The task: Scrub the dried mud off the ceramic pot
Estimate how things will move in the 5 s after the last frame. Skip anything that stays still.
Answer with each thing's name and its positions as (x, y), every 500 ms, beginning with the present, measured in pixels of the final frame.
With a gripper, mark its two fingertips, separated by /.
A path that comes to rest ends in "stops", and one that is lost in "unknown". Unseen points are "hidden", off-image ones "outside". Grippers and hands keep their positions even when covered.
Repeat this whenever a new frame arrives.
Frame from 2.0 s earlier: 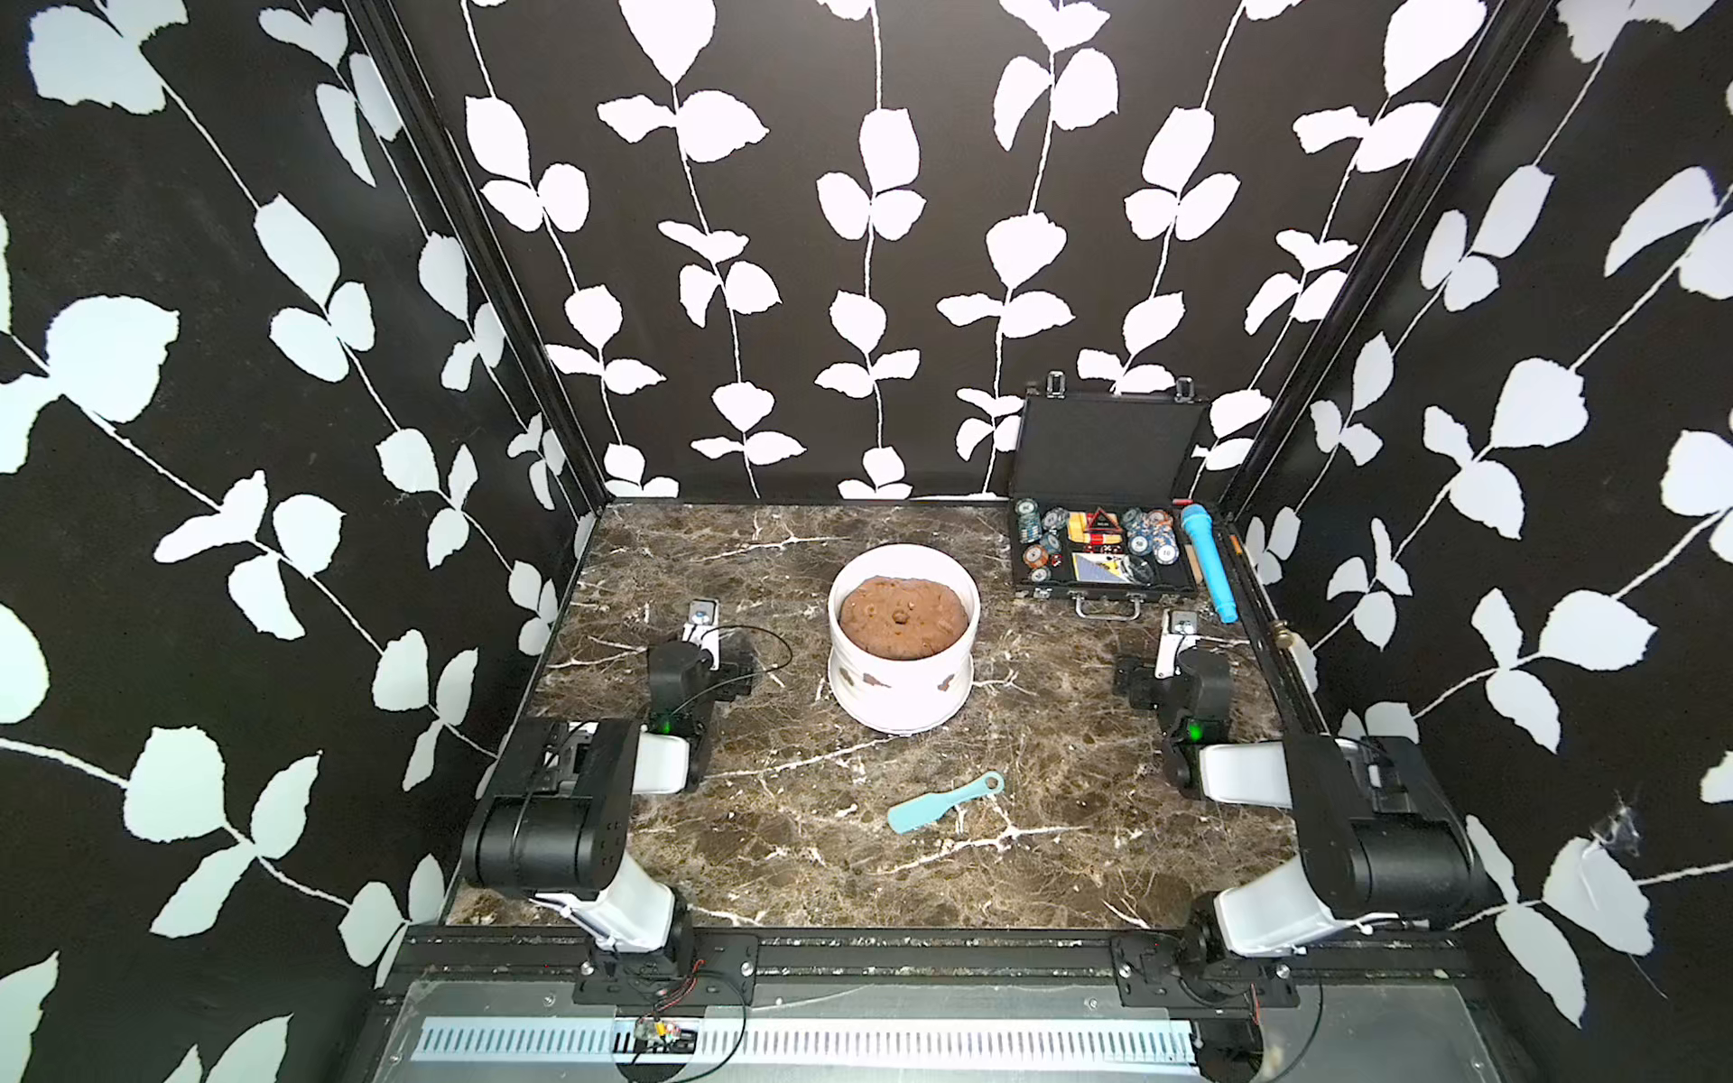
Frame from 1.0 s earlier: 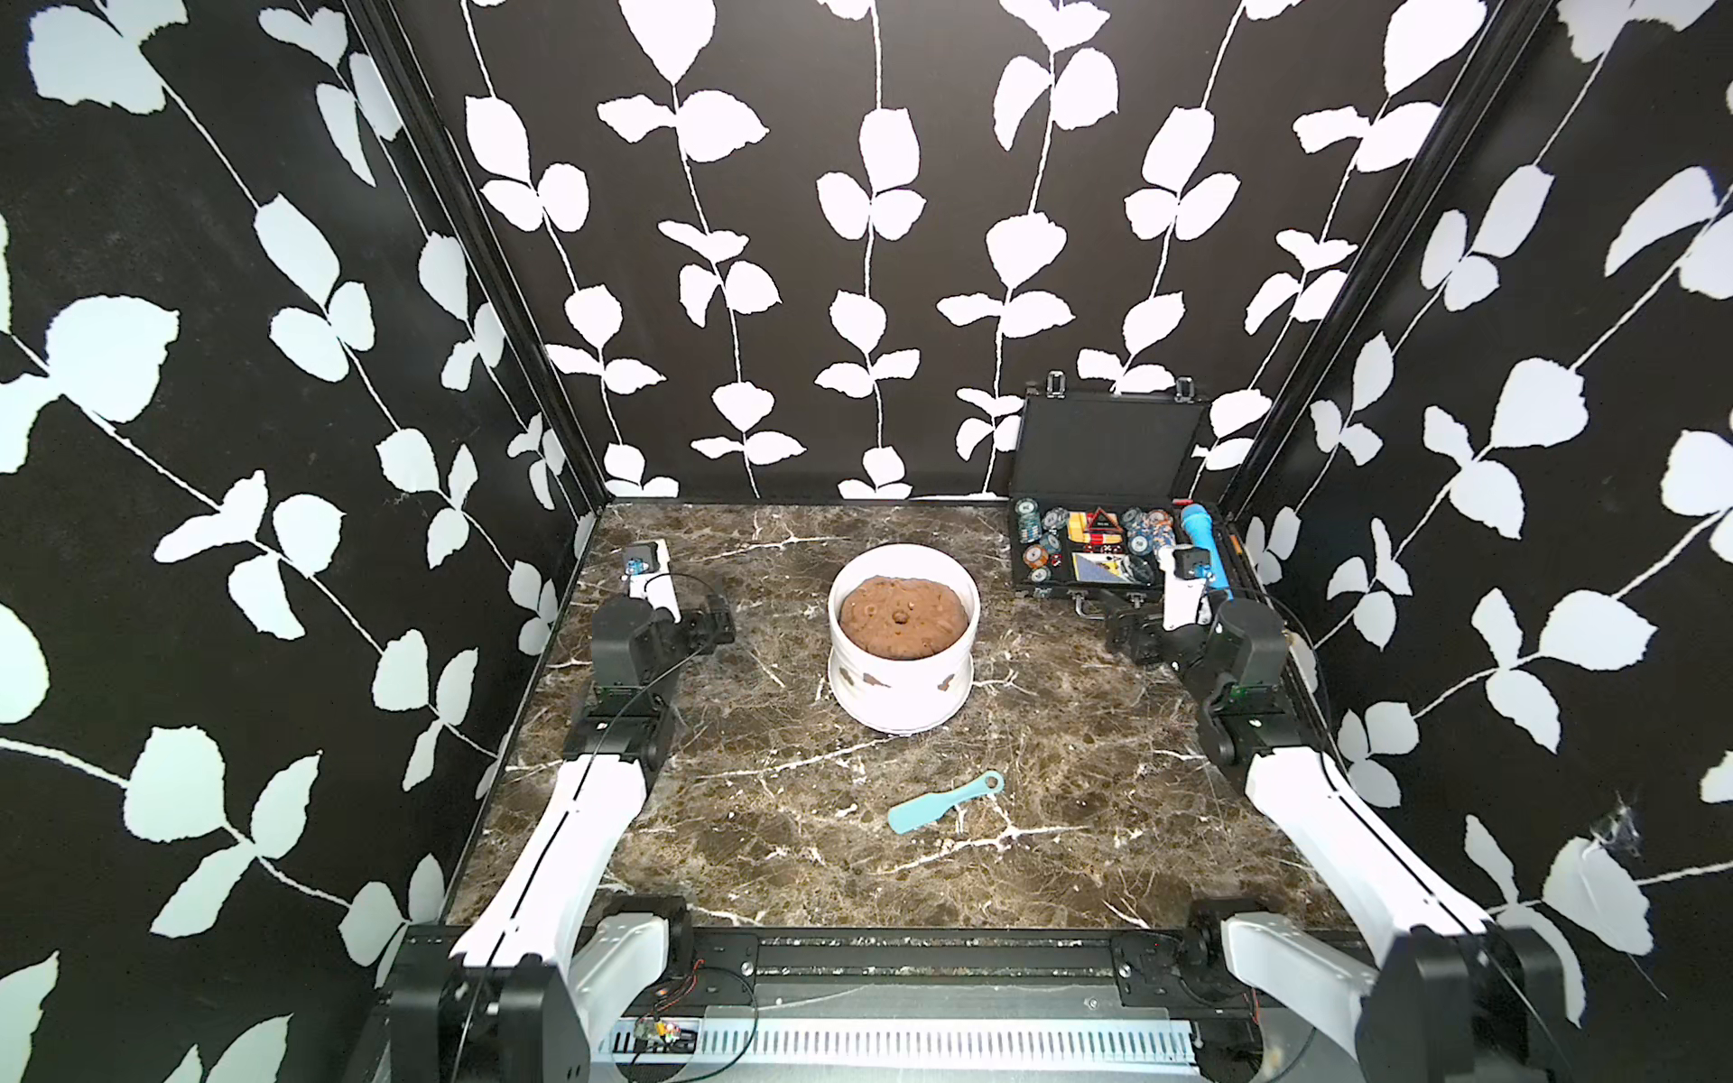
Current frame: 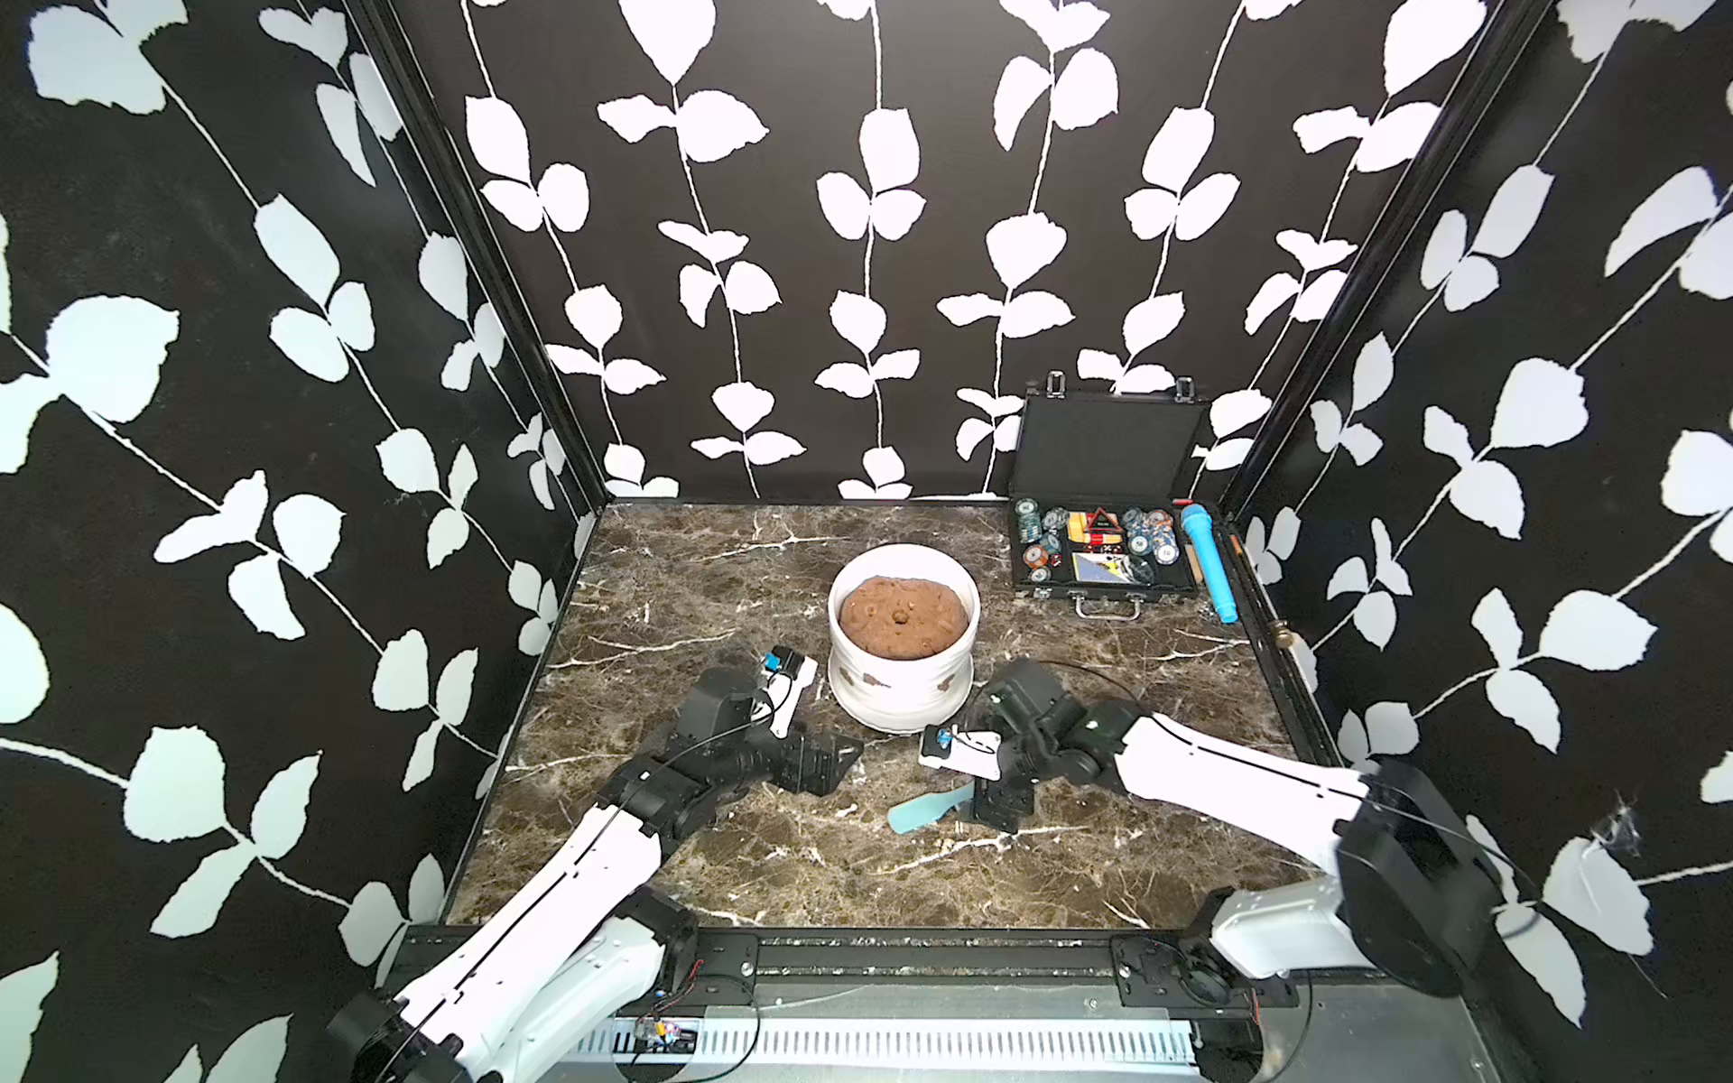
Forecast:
teal scrub brush: (945, 801) (945, 801) (945, 801) (940, 791) (939, 766) (945, 726) stops
left gripper: (853, 742)/(845, 777) (856, 761)/(848, 791) (858, 761)/(853, 788) (861, 756)/(852, 787) (879, 743)/(863, 775) (915, 720)/(896, 750) (883, 717)/(872, 766) (891, 699)/(888, 761) (907, 700)/(903, 751) (923, 701)/(918, 742) (918, 701)/(913, 736)
right gripper: (967, 815)/(983, 774) (961, 815)/(967, 777) (961, 807)/(959, 788) (960, 797)/(957, 781) (961, 775)/(959, 759) (967, 736)/(967, 720) stops

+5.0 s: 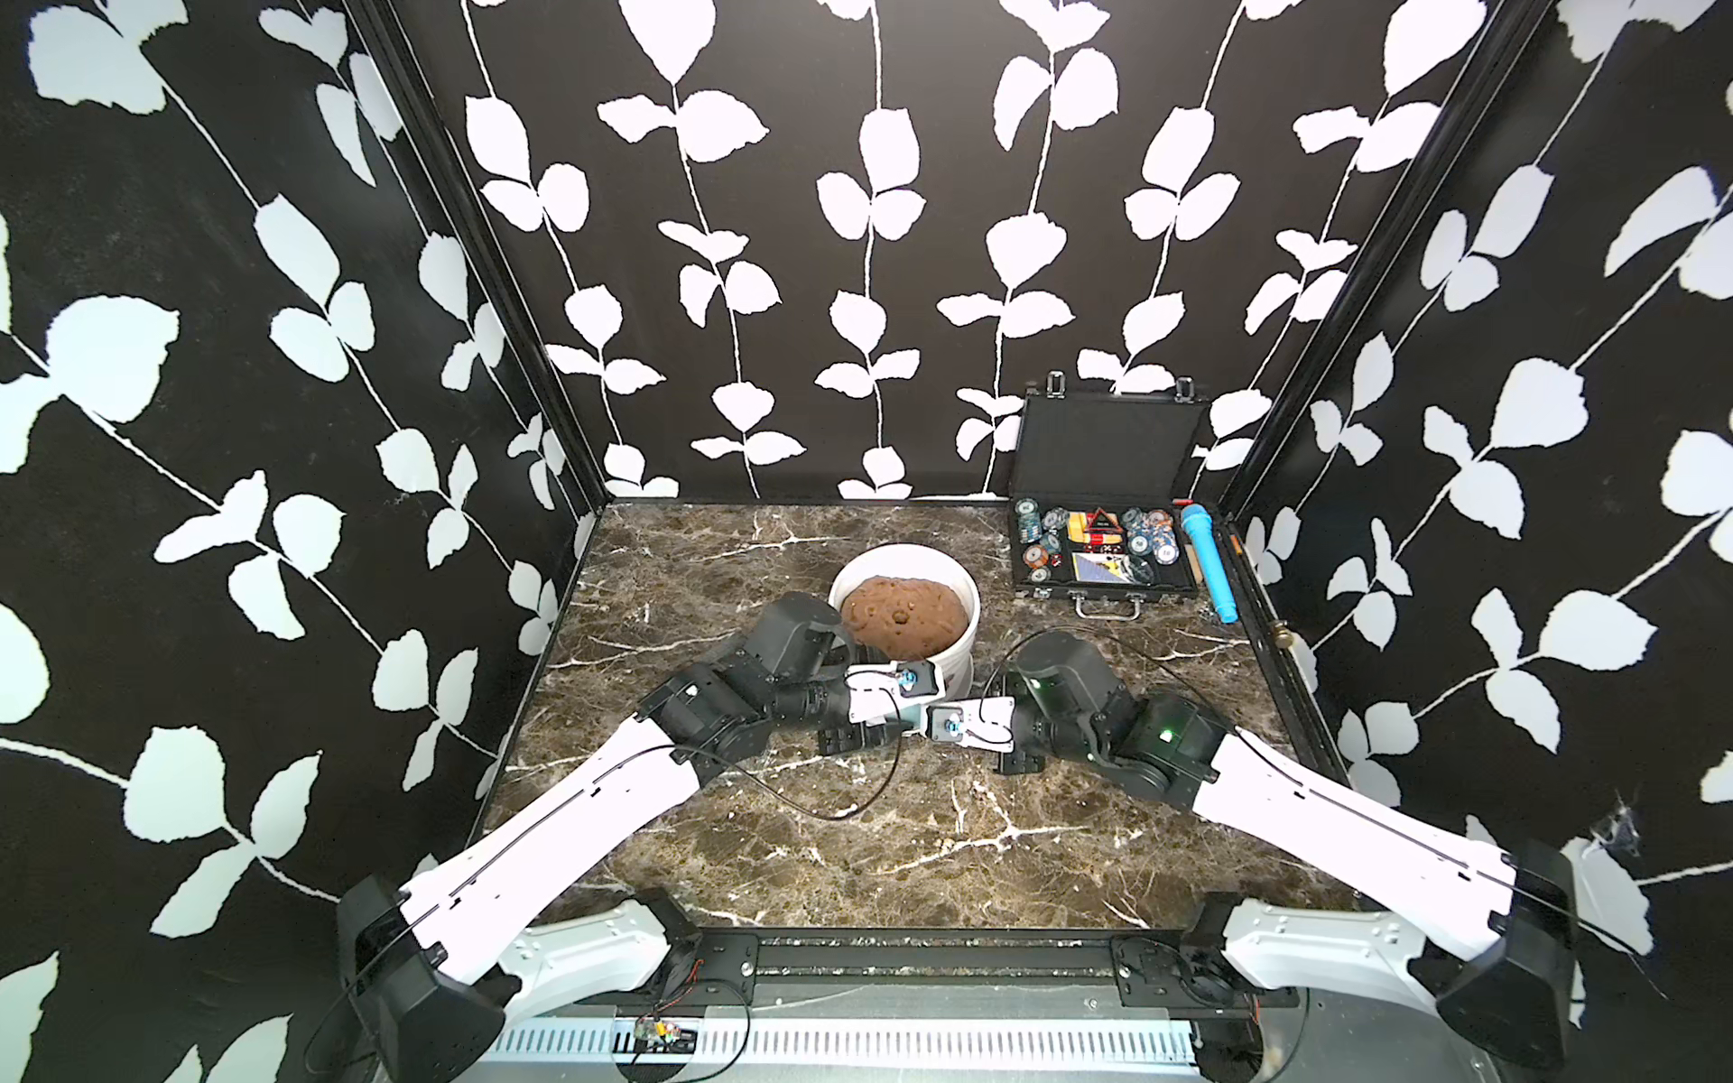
left gripper: (918, 701)/(913, 736) (910, 707)/(907, 739) (915, 709)/(915, 728) (915, 709)/(915, 728) (910, 709)/(910, 728) (907, 712)/(907, 731) (908, 707)/(907, 734) (909, 701)/(907, 736) (910, 696)/(907, 739) (858, 644)/(839, 671) (852, 629)/(828, 649)
right gripper: (972, 731)/(972, 715) (975, 731)/(975, 715) (975, 731)/(975, 715) (975, 736)/(975, 709) (978, 728)/(983, 690) (959, 712)/(961, 680) (961, 717)/(964, 690) (964, 721)/(967, 699) stops

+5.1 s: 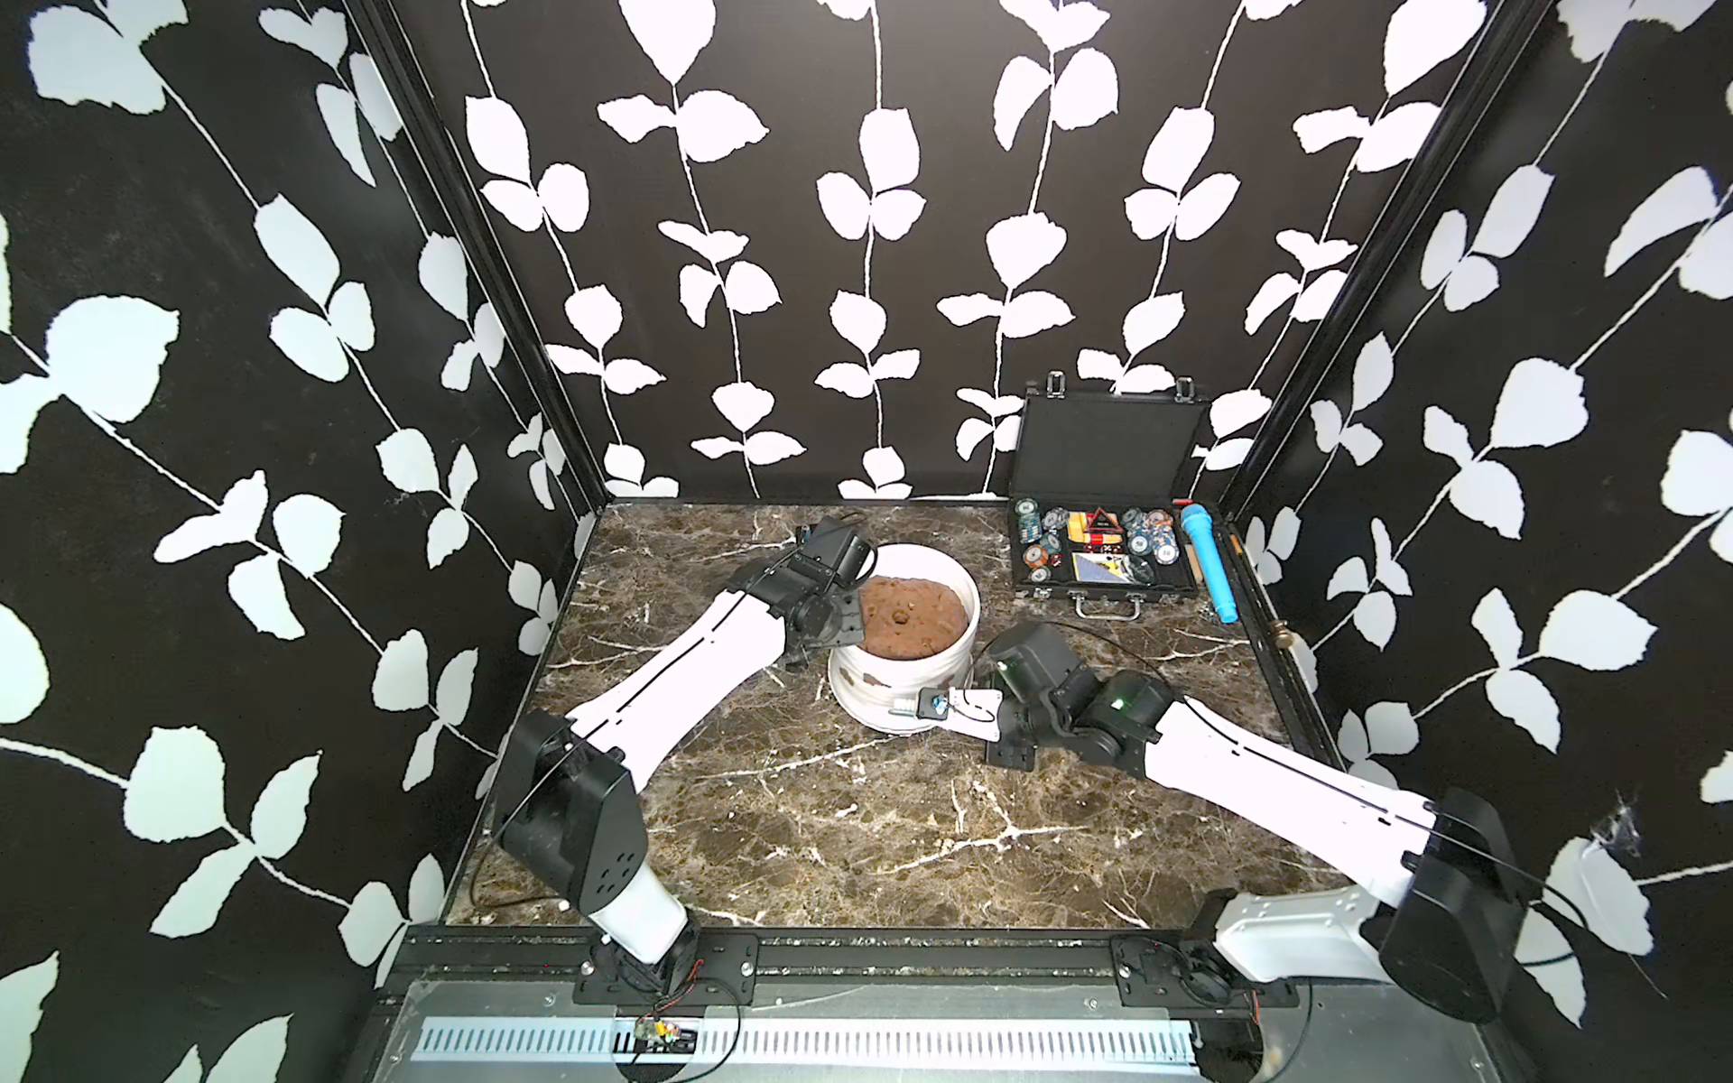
teal scrub brush: (948, 712) (926, 716) (900, 710) (894, 706) (910, 715) (927, 715) (944, 715) (935, 712) (919, 709) (917, 719) (942, 733)
left gripper: (853, 628)/(829, 647) (853, 622)/(829, 639) (849, 621)/(825, 638) (845, 625)/(823, 644) (845, 624)/(823, 641) (843, 616)/(820, 625) (842, 608)/(818, 610) (844, 602)/(821, 600) (846, 596)/(824, 592) stops
right gripper: (967, 726)/(972, 709) (942, 731)/(949, 717) (912, 729)/(921, 716) (905, 725)/(916, 712) (924, 733)/(935, 720) (944, 730)/(950, 716) (963, 726)/(966, 713) (954, 723)/(957, 709) (938, 720)/(941, 706) (935, 729)/(938, 716) (959, 745)/(962, 730)

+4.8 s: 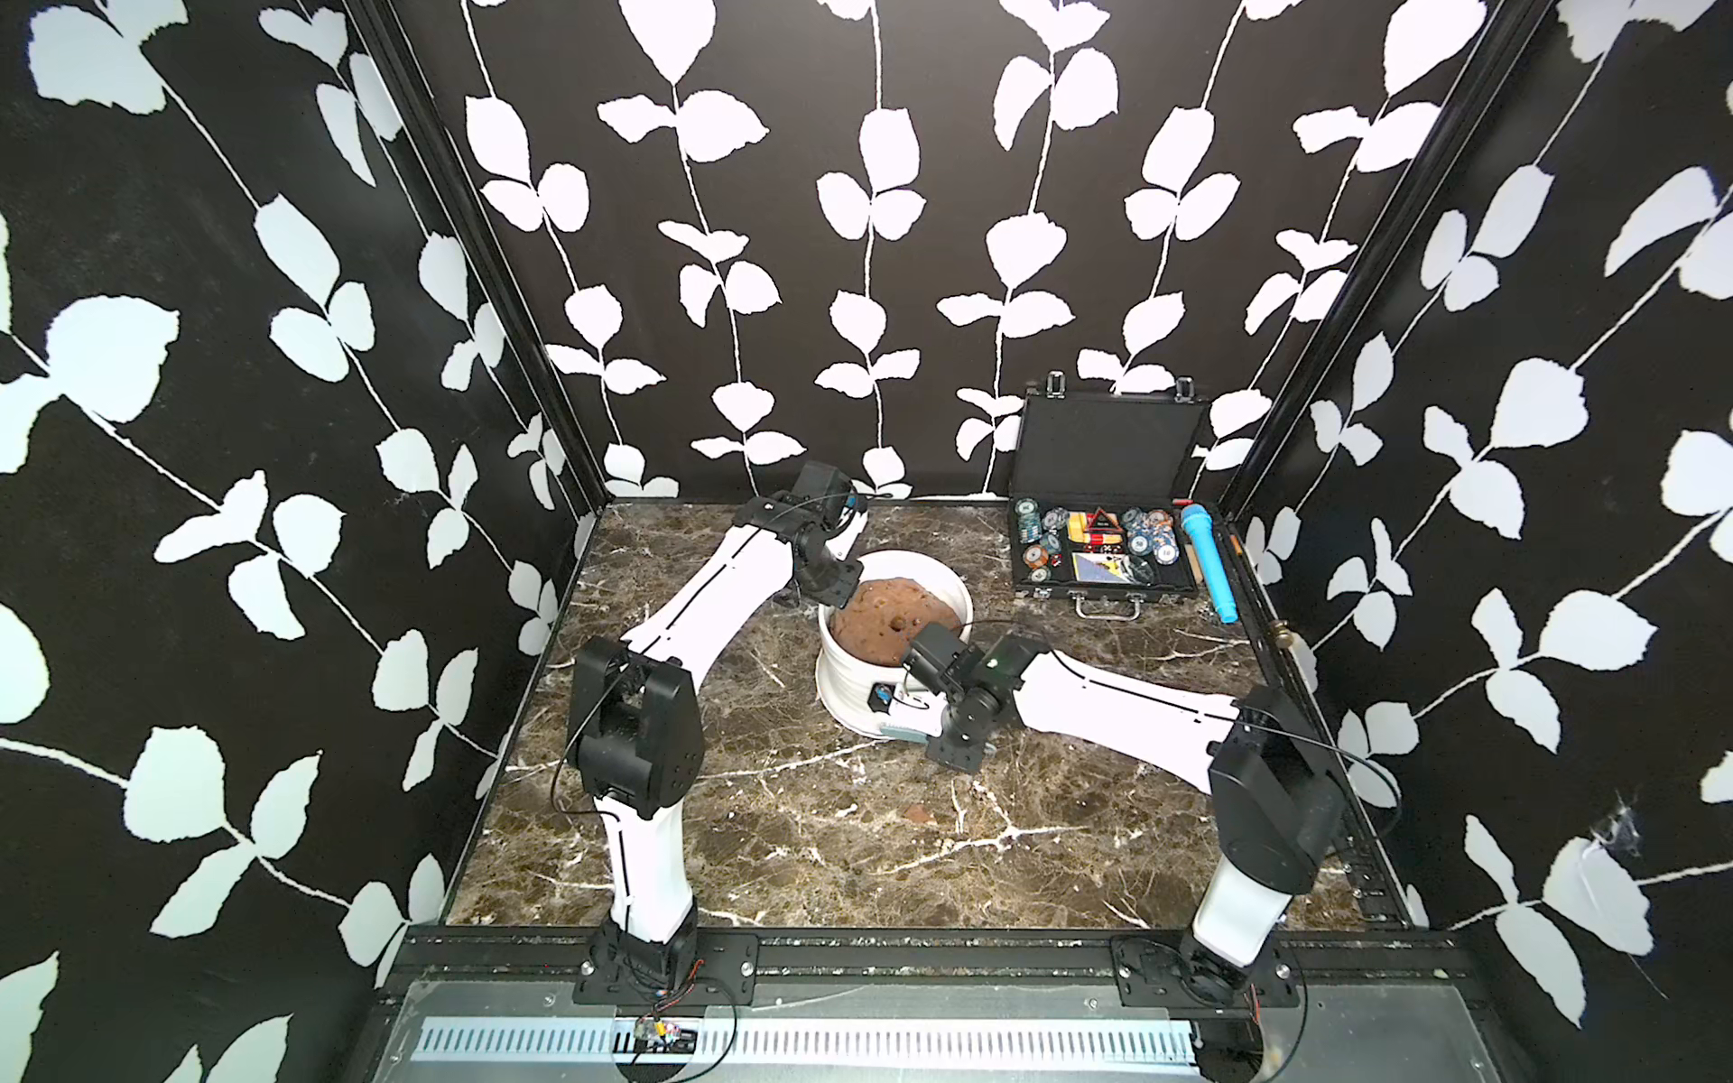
teal scrub brush: (929, 736) (961, 728) (972, 715) (983, 704) (983, 702) (976, 708) (947, 721) (938, 714) (956, 711) stops
left gripper: (850, 593)/(829, 588) (856, 582)/(831, 574) (853, 555)/(820, 560) (858, 620)/(818, 631) (855, 637)/(829, 654) (854, 637)/(831, 654) (856, 626)/(831, 636) (856, 615)/(832, 619) (857, 605)/(835, 603) (858, 593)/(838, 586) (858, 584)/(839, 576)
right gripper: (945, 747)/(948, 734) (980, 742)/(983, 726) (991, 728)/(994, 712) (999, 717)/(1005, 704) (1001, 716)/(1007, 702) (996, 721)/(1001, 707) (969, 732)/(972, 716) (959, 723)/(962, 709) (976, 721)/(978, 708) stops

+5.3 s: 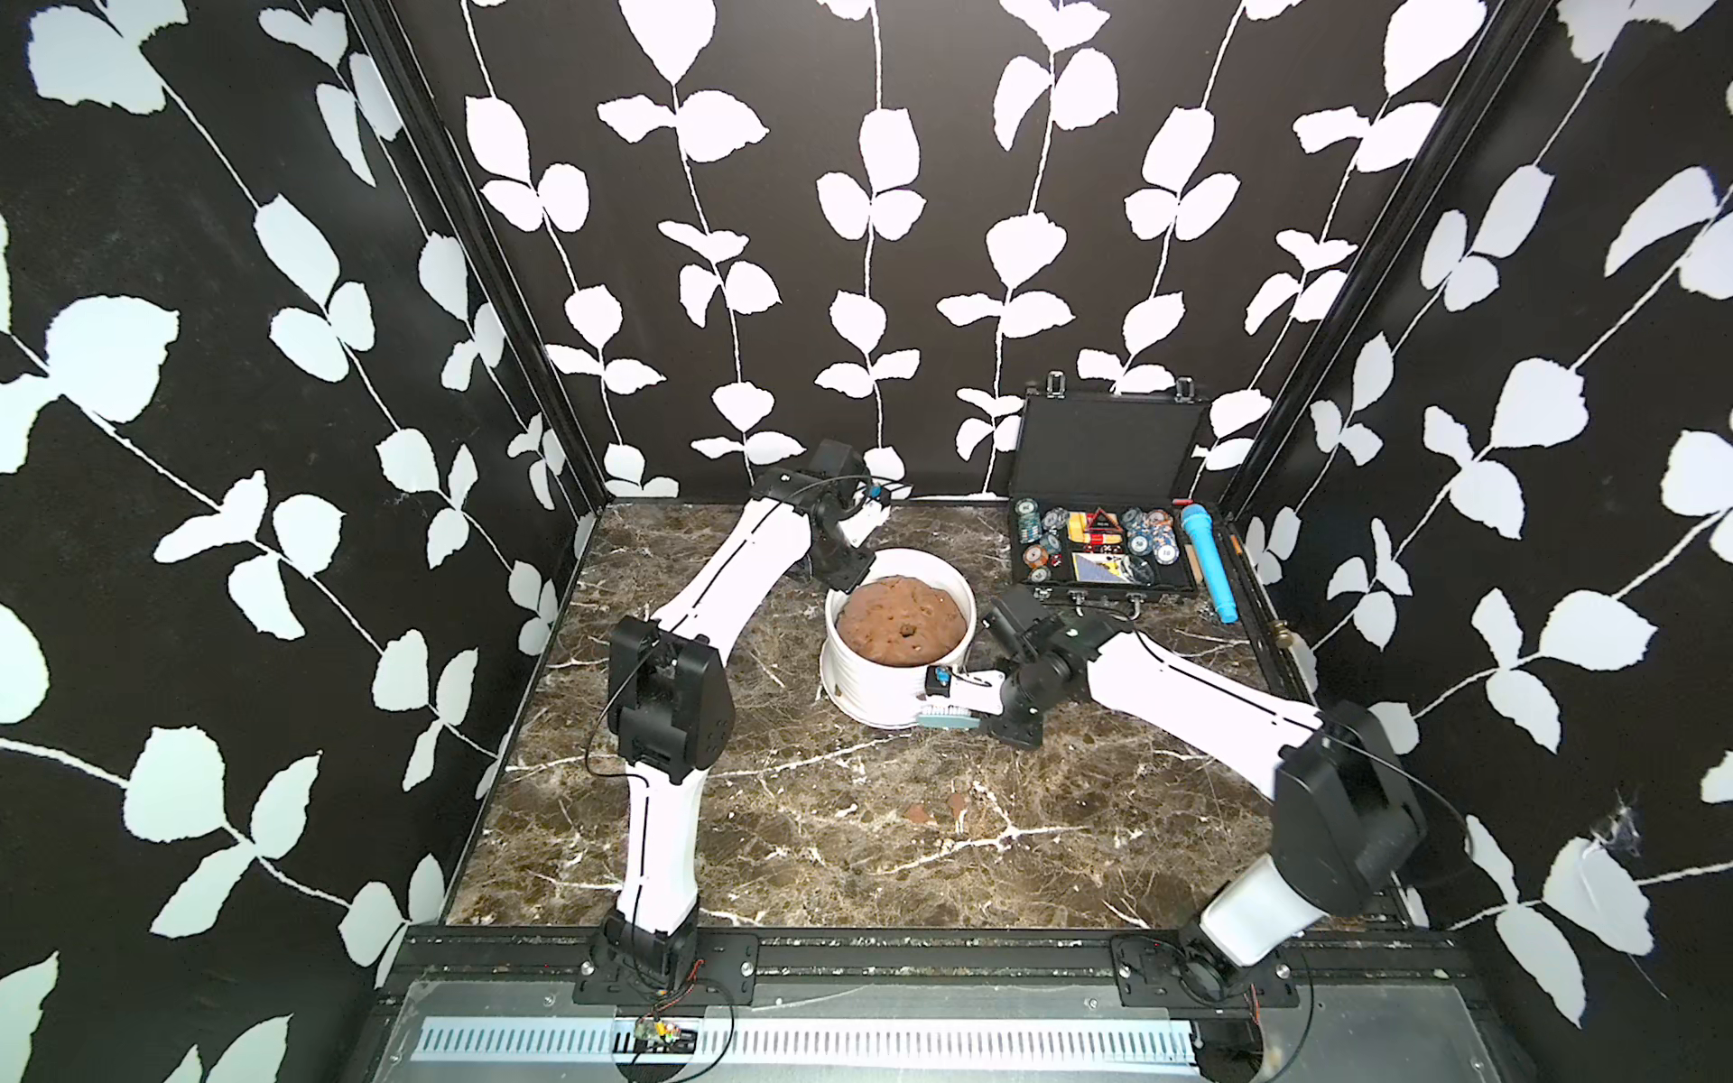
teal scrub brush: (967, 723) (967, 704) (973, 716) (989, 718) (990, 707) (991, 696) (989, 709) (978, 736) (948, 713) (961, 704) (984, 704)
left gripper: (858, 582)/(839, 574) (858, 582)/(839, 574) (859, 576)/(838, 569) (864, 560)/(835, 559) (876, 612)/(853, 621) (888, 663)/(872, 682) (876, 645)/(854, 659) (875, 615)/(850, 620) (875, 605)/(850, 608) stops

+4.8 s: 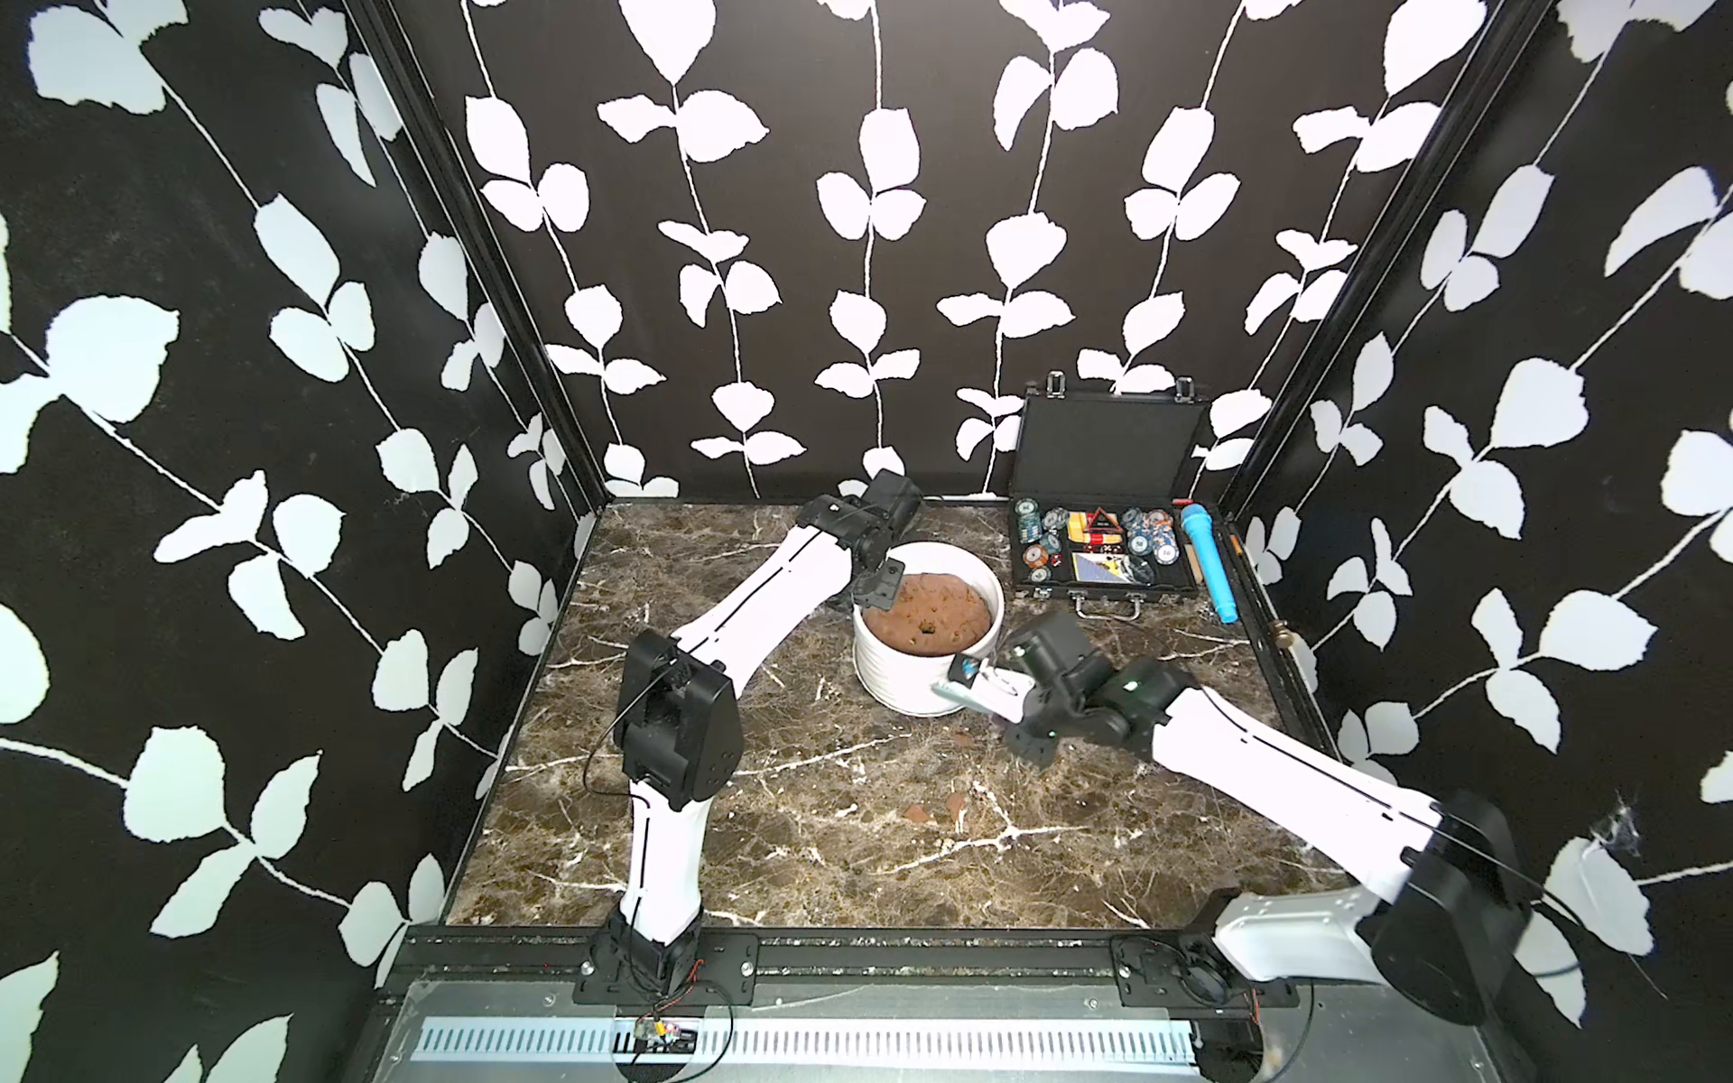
left gripper: (877, 598)/(853, 601) (880, 593)/(857, 592) (884, 588)/(861, 582) (886, 585)/(864, 577) (885, 578)/(860, 570) (881, 575)/(847, 571) (884, 625)/(848, 633) (891, 644)/(869, 663) (891, 642)/(869, 656) (887, 625)/(863, 631) (877, 609)/(853, 609)

